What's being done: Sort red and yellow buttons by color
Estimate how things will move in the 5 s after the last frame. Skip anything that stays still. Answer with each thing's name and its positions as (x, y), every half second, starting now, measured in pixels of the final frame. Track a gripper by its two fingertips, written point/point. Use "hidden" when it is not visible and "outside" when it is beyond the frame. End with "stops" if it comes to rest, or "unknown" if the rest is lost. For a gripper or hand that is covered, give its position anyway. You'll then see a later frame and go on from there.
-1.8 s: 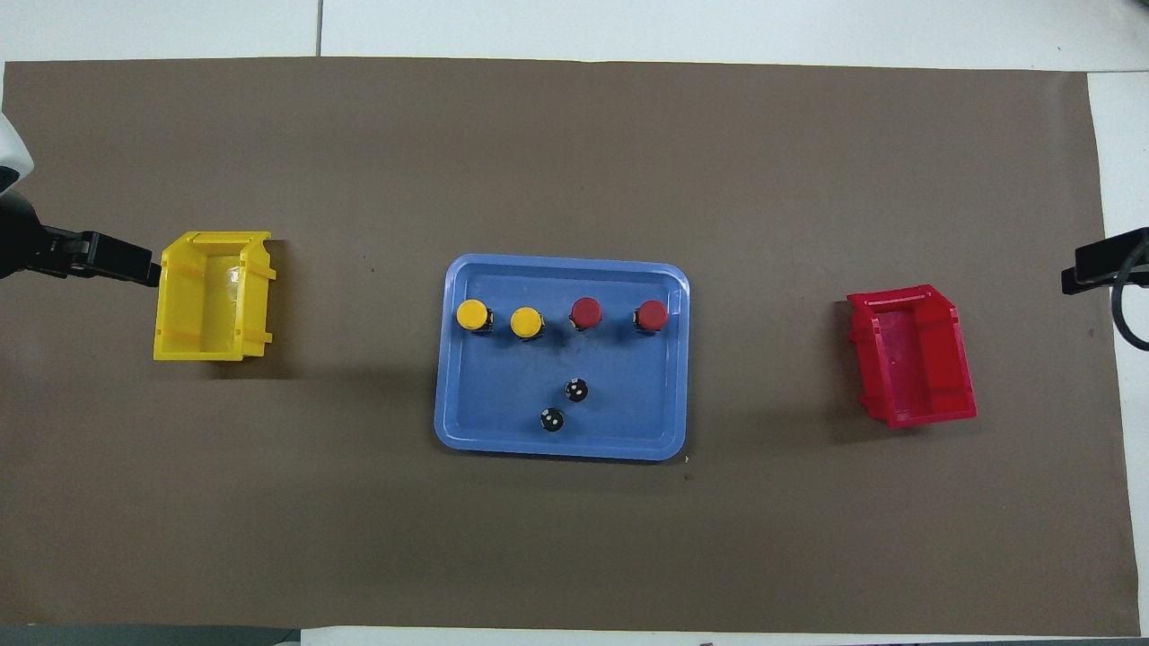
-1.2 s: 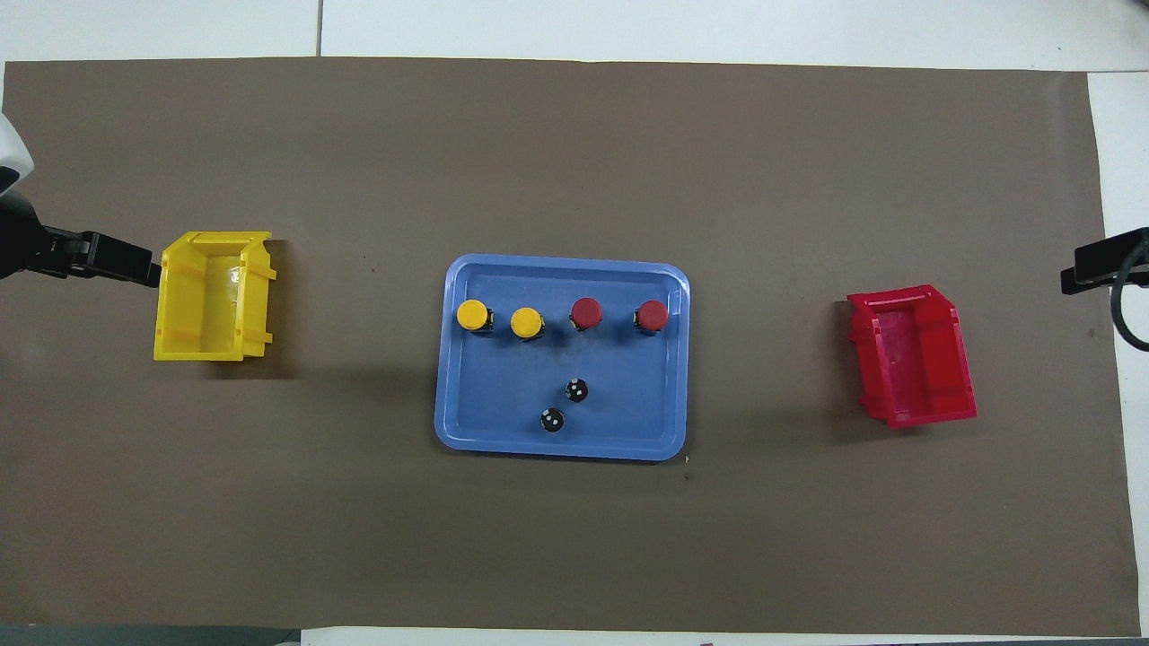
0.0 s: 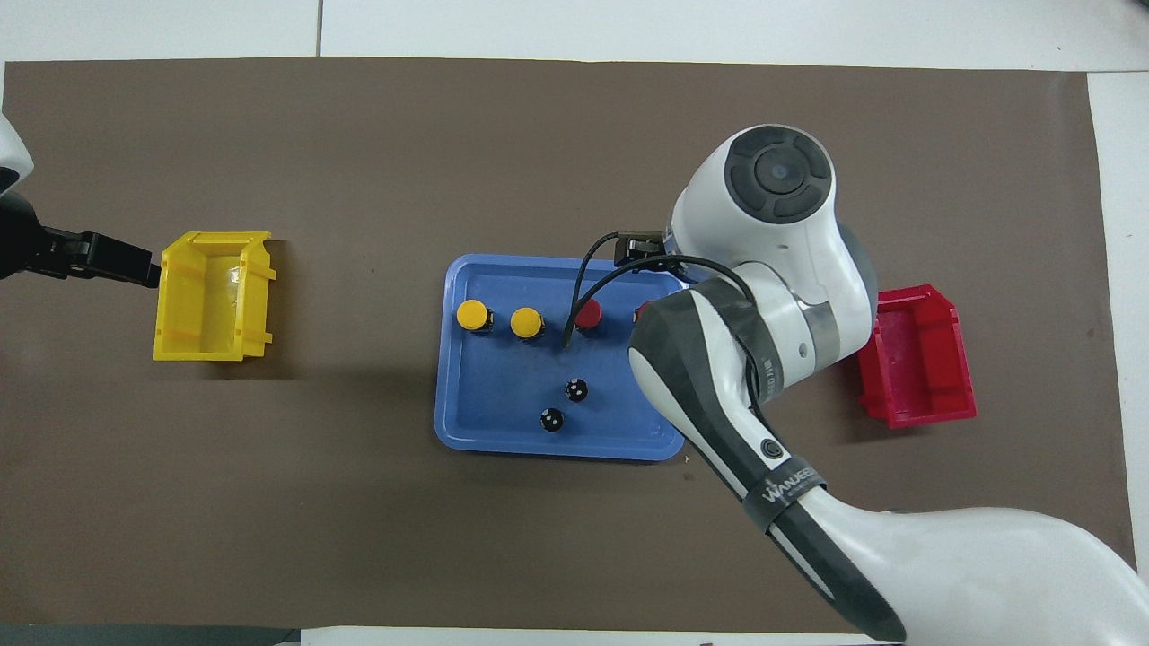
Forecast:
red push button: (650, 316) (650, 316) hidden (648, 307) hidden (944, 368) (928, 378) (917, 384) stops
yellow push button: (472, 316) (472, 316) (472, 316) (472, 316) (472, 316) (472, 316) (472, 316) (471, 316) (440, 320) (345, 320) (187, 318)
robot's left gripper: (148, 275)/(61, 268) (148, 275)/(61, 268) (149, 284)/(62, 277) (149, 281)/(60, 289) (208, 266)/(125, 286) (465, 292)/(408, 318) (484, 295)/(442, 317) (492, 309)/(451, 329) (483, 313)/(457, 326) (340, 312)/(308, 322) (162, 313)/(130, 319)
robot's right gripper: (710, 270)/(640, 264) (691, 298)/(625, 293) (675, 313)/(621, 310) (662, 312)/(636, 311) (830, 284)/(799, 285) (977, 357)/(948, 361) (946, 371)/(918, 376) (924, 381)/(898, 385) (939, 373)/(899, 380) (961, 321)/(913, 329) (697, 268)/(637, 267)

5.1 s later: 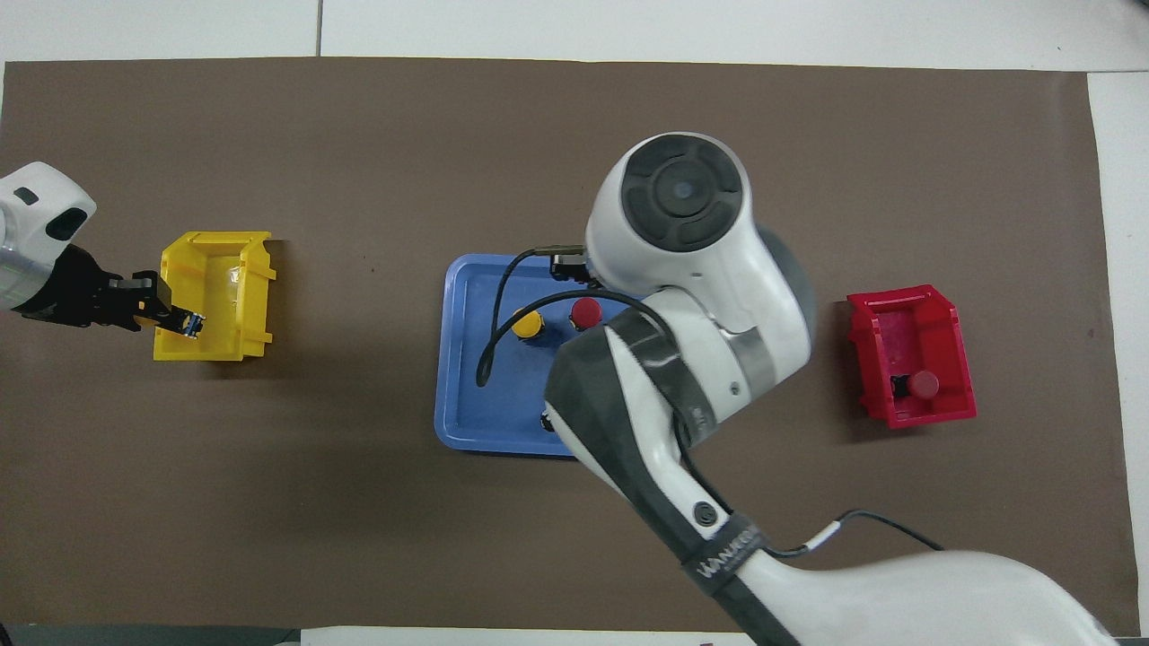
red push button: (585, 314) hidden hidden hidden (680, 267) (884, 287) (919, 312) (910, 332) stops
yellow push button: (169, 321) (197, 325) (208, 328) (208, 328) (208, 328) (208, 328) hidden (208, 328) stops
yellow push button: (526, 323) (526, 323) (526, 323) (526, 323) (526, 323) (526, 323) (526, 323) hidden (526, 323) (502, 315) (307, 281)
robot's left gripper: (169, 315)/(137, 321) (199, 321)/(169, 326) (215, 329)/(186, 334) (221, 326)/(179, 333) (165, 319)/(108, 327) (138, 350)/(38, 343) (409, 303)/(330, 322) (535, 314)/(475, 346) (549, 309)/(501, 334) (531, 304)/(505, 318) (320, 267)/(283, 278)
robot's right gripper: (639, 276)/(582, 275) (605, 295)/(554, 293) (608, 307)/(563, 305) (606, 314)/(572, 313) (670, 265)/(638, 265) (935, 270)/(900, 275) (958, 301)/(928, 307) (938, 331)/(909, 337) (927, 336)/(898, 341) (994, 304)/(921, 314) (1144, 279)/(1045, 280)

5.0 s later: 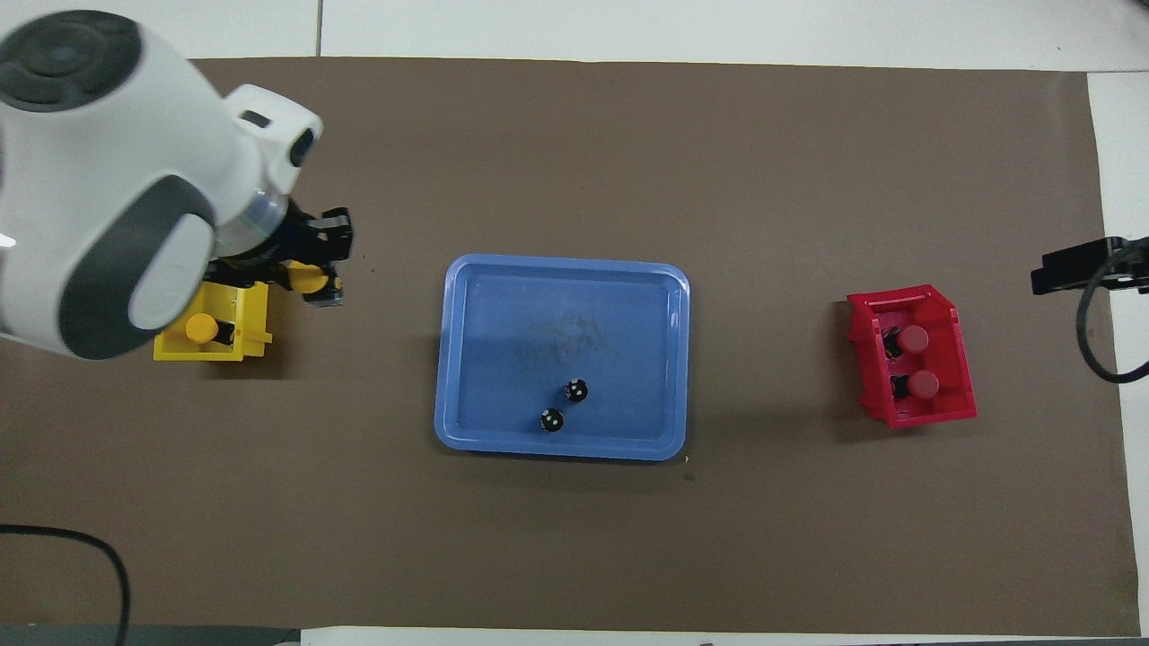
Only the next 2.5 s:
yellow push button: (312, 282) (131, 274) (163, 272) (195, 270) (208, 269) (208, 269)
robot's left gripper: (329, 268)/(293, 279) (137, 261)/(103, 269) (180, 266)/(149, 272) (212, 264)/(183, 269) (226, 255)/(178, 264) (176, 253)/(108, 257)
robot's right gripper: (1140, 280)/(1041, 281) outside/(1076, 271) stops

